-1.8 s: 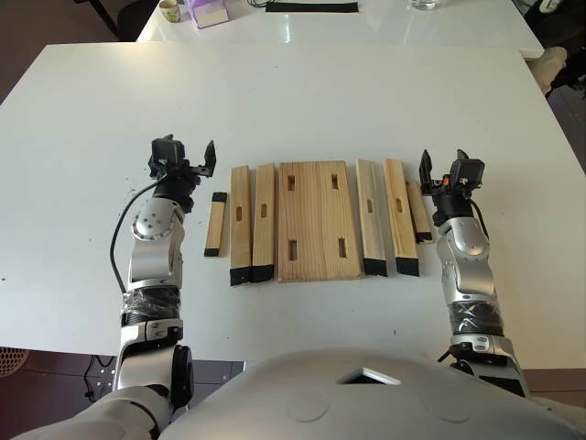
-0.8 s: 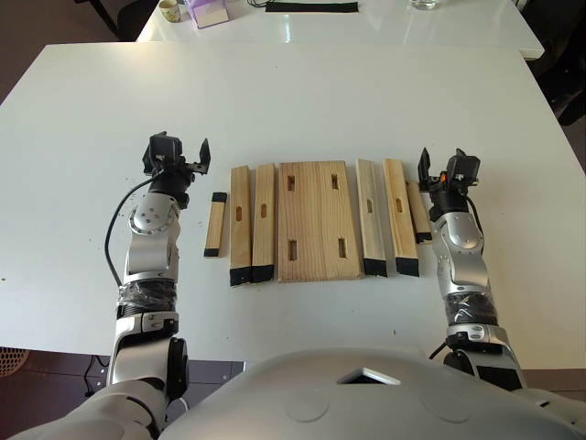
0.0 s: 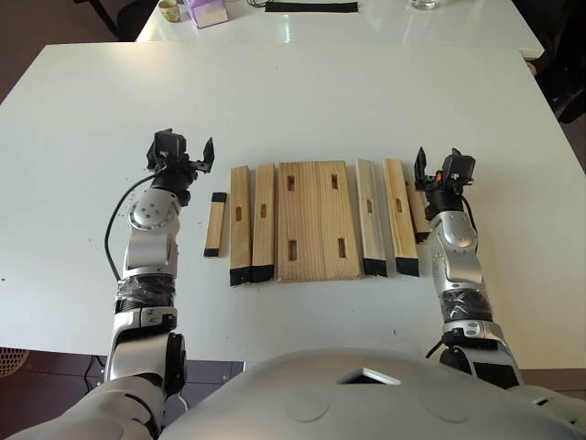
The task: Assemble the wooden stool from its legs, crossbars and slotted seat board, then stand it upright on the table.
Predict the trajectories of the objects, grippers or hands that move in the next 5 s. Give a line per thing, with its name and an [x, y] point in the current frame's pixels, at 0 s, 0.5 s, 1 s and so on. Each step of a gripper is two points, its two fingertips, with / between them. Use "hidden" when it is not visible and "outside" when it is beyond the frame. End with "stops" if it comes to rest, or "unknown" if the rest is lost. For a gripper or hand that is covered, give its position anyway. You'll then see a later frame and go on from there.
short crossbar with black ends: [215, 225] [215, 225] [213, 224] [211, 224] [207, 221] [178, 165] [320, 53] [363, 107] [363, 121] [369, 136] [422, 165]
left gripper: [170, 129]/[211, 137] [174, 200]/[213, 212] [184, 210]/[217, 221] [194, 221]/[222, 231] [199, 221]/[214, 226] [168, 170]/[186, 172] [299, 59]/[318, 81] [337, 112]/[350, 137] [330, 123]/[342, 151] [320, 134]/[331, 164] [286, 134]/[303, 157]
right gripper: [421, 147]/[453, 148] [435, 167]/[468, 172] [437, 169]/[470, 174] [439, 170]/[472, 176] [439, 169]/[472, 174] [446, 156]/[481, 159] [409, 64]/[428, 40] [355, 130]/[357, 83] [353, 139]/[357, 104] [358, 148]/[362, 124] [414, 176]/[418, 157]

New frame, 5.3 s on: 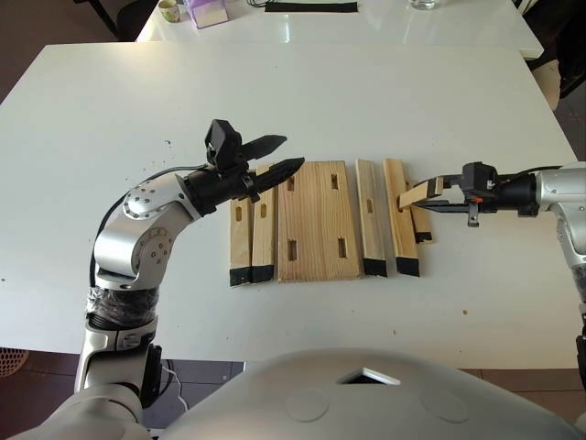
short crossbar with black ends: [419, 192] [417, 191] [403, 172] stops
wooden leg with black tip: [401, 216] [401, 214] [396, 199] stops
left gripper: [287, 138]/[305, 159] [291, 144]/[309, 164] [300, 155]/[318, 175] [302, 157]/[318, 177] [303, 159]/[319, 179] [301, 159]/[317, 179] [299, 159]/[316, 179] [300, 159]/[315, 179] [285, 165]/[302, 182] [261, 179]/[281, 190] [262, 182]/[283, 192]
right gripper: [413, 203]/[415, 185] [409, 202]/[411, 184] [396, 185]/[402, 168] [393, 184]/[401, 165] [392, 191]/[403, 173] [392, 164]/[402, 139] [385, 139]/[394, 109] [372, 130]/[381, 104] [430, 59]/[450, 34] [398, 192]/[420, 174] [393, 218]/[415, 202]

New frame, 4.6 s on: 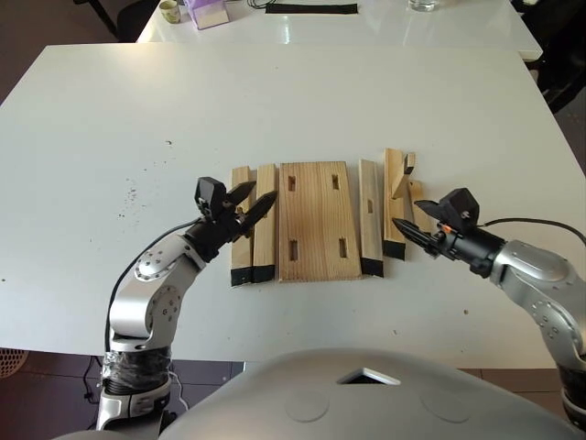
short crossbar with black ends: [403, 176] [404, 175] [405, 174] [407, 173] [412, 171] [429, 116] [448, 44] [438, 62] [417, 90] [396, 118] [319, 223]
wooden leg with black tip: [395, 203] [396, 201] [396, 199] [397, 197] [399, 195] [397, 144] [379, 80] [339, 115] [327, 137] [316, 159] [259, 232]
short crossbar with black tip: [419, 212] [422, 211] [425, 210] [428, 209] [434, 207] stops
left gripper: [256, 181]/[277, 192] [263, 182]/[284, 192] [270, 182]/[291, 192] [277, 182]/[299, 192] [275, 182]/[297, 191] [275, 160]/[299, 171] [286, 121]/[314, 138] [309, 104]/[342, 130] [315, 120]/[336, 148] [320, 137]/[331, 165] [265, 212]/[272, 243]
right gripper: [392, 218]/[414, 202] [393, 218]/[415, 203] [394, 219]/[416, 203] [396, 219]/[417, 204] [401, 217]/[421, 204] [398, 175]/[421, 164] [394, 131]/[415, 112] [394, 177]/[400, 140] [389, 198]/[392, 162] [384, 218]/[385, 183] [419, 198]/[427, 173]

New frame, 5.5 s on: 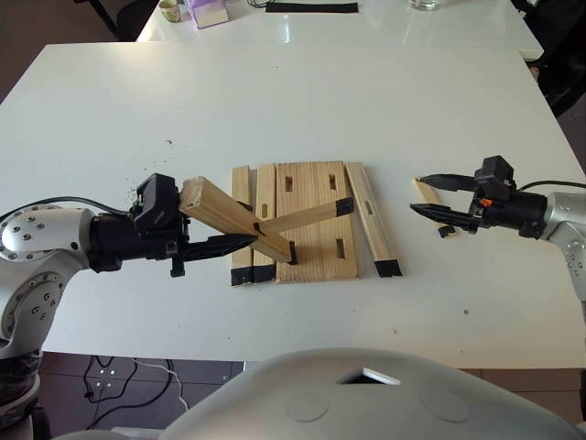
slotted wooden seat board: [314, 222] [311, 216] [308, 210] [309, 210] [310, 211] [310, 211] [312, 203] stops
short crossbar with black ends: [304, 217] [301, 206] [297, 195] [300, 197] [305, 203] [312, 211] [318, 210] [315, 208] [316, 212] stops
wooden leg with black tip: [244, 226] [242, 214] [239, 201] [242, 202] [245, 206] [252, 213] [262, 210] [259, 208] [259, 214] stops
wooden leg with black tip: [242, 225] [240, 225] [239, 225] [239, 225] [239, 225] [239, 225] [240, 225] [239, 225] [239, 225] [239, 225] [230, 221]
left gripper: [252, 207]/[258, 237] [249, 196]/[256, 226] [247, 185]/[253, 214] [250, 186]/[256, 215] [255, 190]/[260, 220] [262, 196]/[266, 226] [272, 195]/[276, 224] [270, 194]/[273, 221] [255, 204]/[260, 239] [243, 219]/[269, 241] [224, 216]/[253, 234]
right gripper: [409, 205]/[418, 179] [407, 210]/[415, 183] [404, 215]/[413, 188] [403, 217]/[412, 190] [401, 218]/[410, 192] [401, 217]/[410, 191] [400, 217]/[408, 191] [398, 217]/[405, 192] [397, 218]/[404, 192] [409, 226]/[418, 201] [411, 229]/[421, 205]

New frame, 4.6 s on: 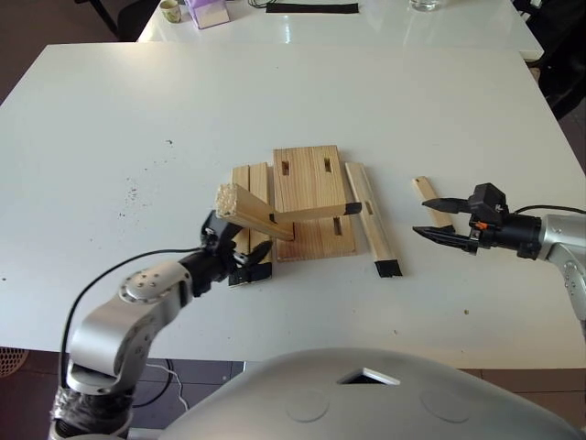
wooden leg with black tip: [239, 225] [228, 220] [224, 219] [223, 219] [192, 109] [251, 15] [335, 28] [365, 67] [366, 86] [373, 75] [400, 96]
left gripper: [241, 223]/[272, 241] [220, 215]/[249, 232] [213, 217]/[240, 232] [211, 223]/[236, 236] [174, 128]/[204, 136] [227, 28]/[259, 56] [292, 43]/[318, 88] [306, 91]/[328, 138] [309, 105]/[329, 151] [299, 68]/[319, 116] [257, 80]/[277, 124]
right gripper: [412, 228]/[421, 203] [411, 229]/[421, 205] [409, 230]/[421, 207] [408, 232]/[421, 209] [427, 176]/[442, 154] [418, 95]/[421, 56] [388, 80]/[393, 34] [365, 100]/[372, 58] [352, 106]/[346, 64] [353, 97]/[351, 56] [374, 120]/[378, 85]

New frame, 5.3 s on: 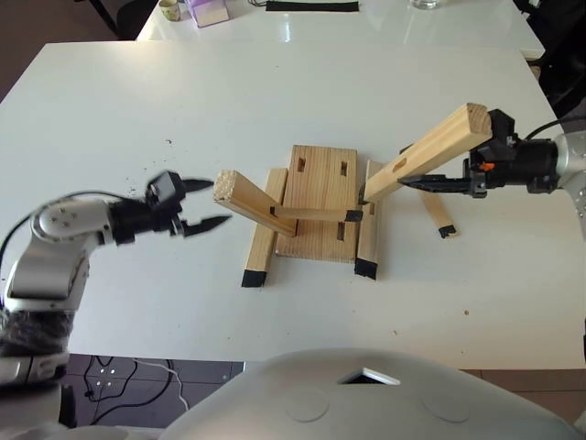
slotted wooden seat board: [320, 203] [319, 202] [317, 201] [316, 201] [312, 203] [310, 200] [313, 195] [326, 192] [338, 189] stops
short crossbar with black ends: [317, 214] [316, 213] [316, 212] [315, 212] [314, 214] [312, 208] [314, 199] [319, 192] [324, 184] stops
wooden leg with black tip: [258, 206] [258, 207] [258, 207] [257, 207] [256, 212] [257, 206] [261, 193] [269, 177] [277, 161] [280, 155] [280, 155]
wooden leg with black tip: [419, 159] [409, 174] [399, 188] [389, 202] [379, 203] [369, 196] [368, 190] [371, 191] stops
pale wooden leg with black tip: [370, 219] [370, 219] [370, 219] [370, 219] [370, 219] [369, 219] [372, 221] [380, 225] [387, 229] stops
left gripper: [214, 183]/[232, 216] [226, 191]/[243, 223] [239, 199]/[254, 230] [251, 206]/[266, 236] [257, 211]/[273, 237] [263, 208]/[280, 237] [269, 199]/[289, 233] [270, 191]/[289, 227] [270, 183]/[289, 222] [265, 171]/[287, 209] [257, 155]/[282, 191]
right gripper: [397, 181]/[400, 152] [389, 195]/[391, 166] [380, 209]/[382, 180] [372, 223]/[373, 194] [360, 224]/[361, 196] [353, 218]/[352, 192] [354, 213]/[352, 186] [358, 216]/[358, 187] [363, 219]/[364, 188] [361, 212]/[363, 182] [355, 197]/[358, 170]

